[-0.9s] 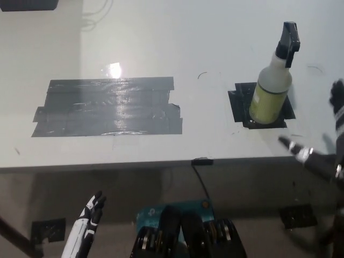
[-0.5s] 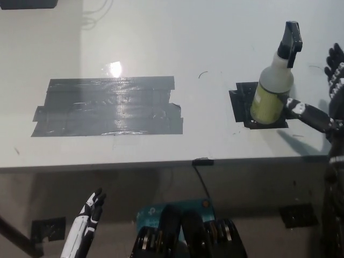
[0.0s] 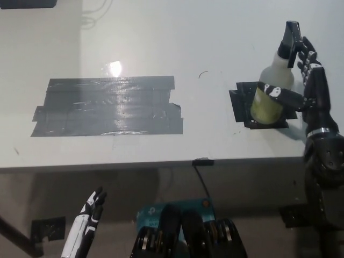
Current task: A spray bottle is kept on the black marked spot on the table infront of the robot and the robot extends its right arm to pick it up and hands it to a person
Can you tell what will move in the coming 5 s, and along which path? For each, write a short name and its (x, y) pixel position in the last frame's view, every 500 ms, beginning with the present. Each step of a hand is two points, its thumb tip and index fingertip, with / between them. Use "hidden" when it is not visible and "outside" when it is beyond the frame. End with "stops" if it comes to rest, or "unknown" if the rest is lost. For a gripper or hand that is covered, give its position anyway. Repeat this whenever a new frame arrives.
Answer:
spray bottle with green label: (275, 82) (275, 82) (279, 75) (280, 61) (232, 61) (175, 65) (160, 46) (145, 2) hidden hidden hidden
right robot hand: (258, 84)/(304, 37) (254, 103)/(293, 65) (257, 102)/(287, 77) (253, 79)/(287, 67) (214, 76)/(244, 59) (168, 79)/(191, 60) (161, 67)/(183, 49) (184, 77)/(206, 40) (235, 153)/(264, 94) (239, 209)/(267, 164) (236, 219)/(262, 178)
human hand: outside outside outside outside outside (128, 31)/(154, 38) (134, 17)/(159, 28) outside outside outside outside

